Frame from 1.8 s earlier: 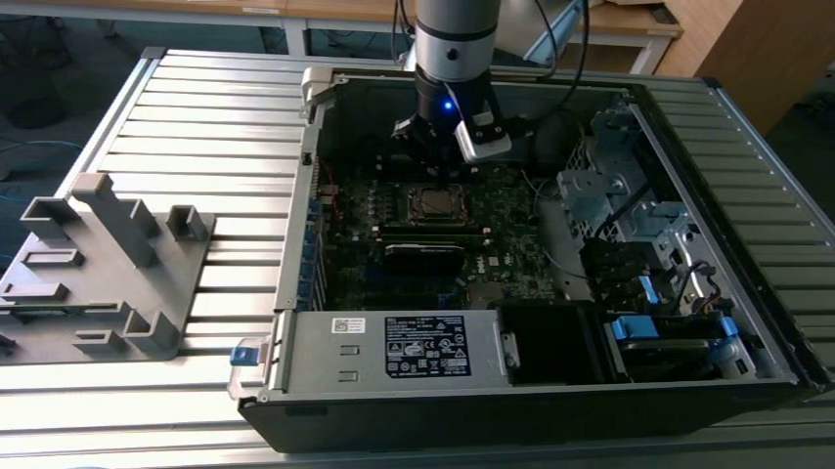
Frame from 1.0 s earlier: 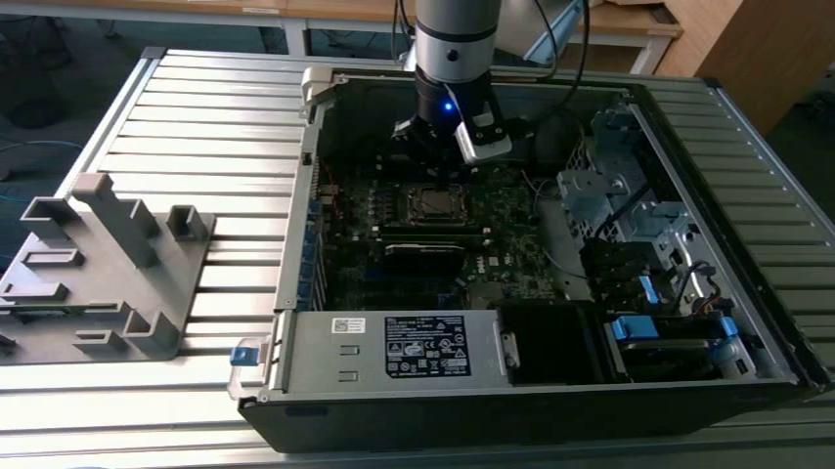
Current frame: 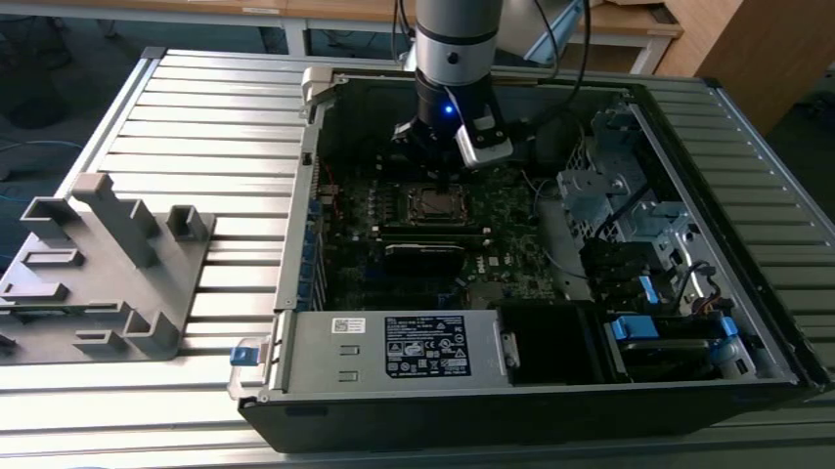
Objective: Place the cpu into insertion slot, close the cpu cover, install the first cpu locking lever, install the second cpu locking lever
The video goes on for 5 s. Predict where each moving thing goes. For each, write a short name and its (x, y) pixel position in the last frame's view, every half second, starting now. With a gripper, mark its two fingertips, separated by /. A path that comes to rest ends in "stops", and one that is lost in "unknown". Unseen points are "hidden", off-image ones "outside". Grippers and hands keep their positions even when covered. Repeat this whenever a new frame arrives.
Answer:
gripper: (442, 192)/(442, 192) (443, 195)/(443, 195) (443, 197)/(443, 197) (443, 200)/(443, 200) (444, 203)/(444, 203) (444, 205)/(444, 205) (443, 206)/(443, 206) (443, 207)/(443, 207) (443, 209)/(443, 209) (439, 210)/(439, 210) (434, 210)/(434, 210)

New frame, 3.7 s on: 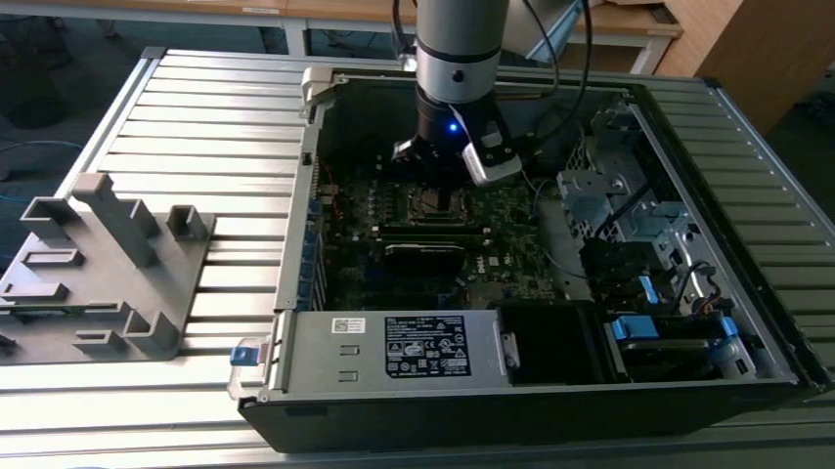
gripper: (443, 208)/(443, 208) (442, 210)/(442, 210) (437, 210)/(437, 210) (433, 211)/(433, 211) (433, 211)/(433, 211) (433, 211)/(433, 211) (433, 212)/(433, 212) (433, 212)/(433, 212) (431, 212)/(431, 212) (428, 213)/(427, 213) (425, 217)/(425, 217)

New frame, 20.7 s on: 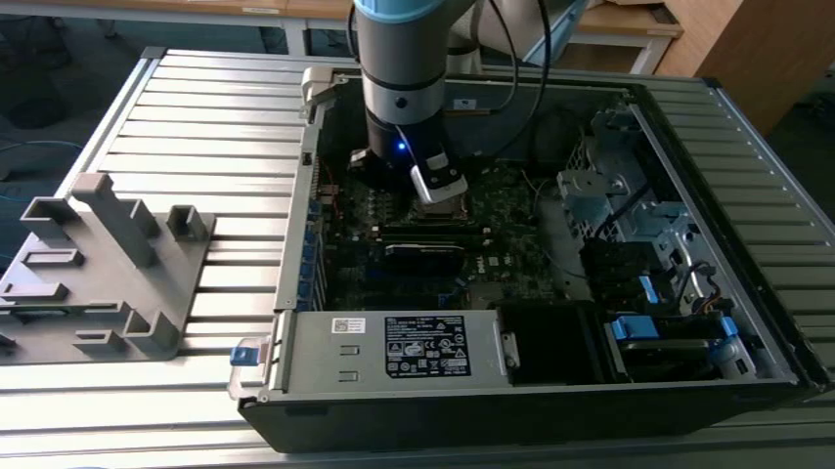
gripper: (404, 209)/(404, 209) (405, 208)/(404, 208) (415, 208)/(415, 208) (431, 208)/(431, 208) (436, 205)/(435, 205) (435, 201)/(435, 201) stops

